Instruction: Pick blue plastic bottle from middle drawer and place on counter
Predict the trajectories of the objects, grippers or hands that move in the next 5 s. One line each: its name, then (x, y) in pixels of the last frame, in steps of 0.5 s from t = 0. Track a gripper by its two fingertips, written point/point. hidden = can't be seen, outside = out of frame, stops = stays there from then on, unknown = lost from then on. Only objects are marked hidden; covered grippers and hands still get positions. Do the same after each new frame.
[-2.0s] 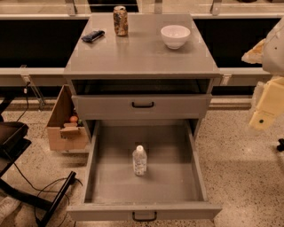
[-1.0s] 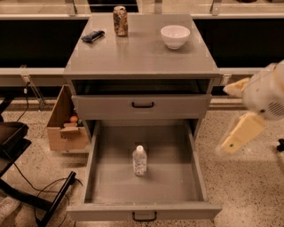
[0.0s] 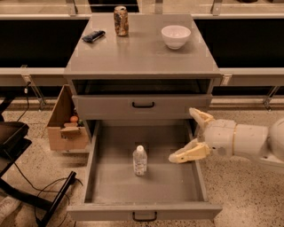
clear plastic bottle: (140, 161) (140, 161) (140, 161) (140, 161) (140, 161) (140, 161) (140, 161) (140, 161) (140, 161) (137, 161) (144, 156)
robot gripper with yellow fingers: (190, 110)/(170, 159) (187, 109)/(166, 157) (184, 109)/(162, 154) (176, 114)/(155, 156) (169, 121)/(150, 160) (160, 127)/(145, 165) (151, 133)/(140, 172) (145, 137)/(136, 173) (138, 143)/(131, 171) (134, 149)/(129, 168) (140, 146)/(135, 162)

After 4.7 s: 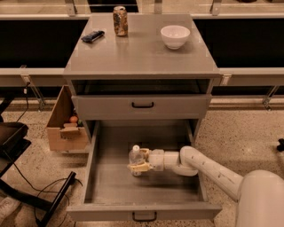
clear plastic bottle: (136, 161) (147, 154) (158, 146) (171, 115) (171, 70) (155, 32) (141, 15) (132, 17) (129, 32) stops
robot gripper with yellow fingers: (132, 151)/(128, 167) (144, 143)/(138, 159) (155, 135)/(148, 152) (169, 105)/(160, 121) (170, 61)/(160, 75) (151, 22)/(142, 35) (135, 6)/(127, 17) (125, 9)/(119, 18) (124, 23)/(118, 31) stops

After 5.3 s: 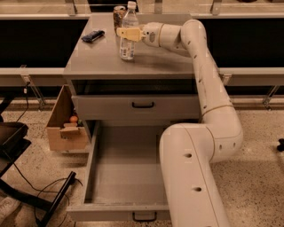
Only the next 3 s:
clear plastic bottle: (129, 32) (125, 34) stops
robot gripper with yellow fingers: (123, 23)/(117, 32) (125, 23)/(116, 36) (128, 25)/(116, 39) (135, 28)/(120, 41) (146, 29)/(130, 42) (146, 23)/(130, 36) (148, 9)/(133, 23)

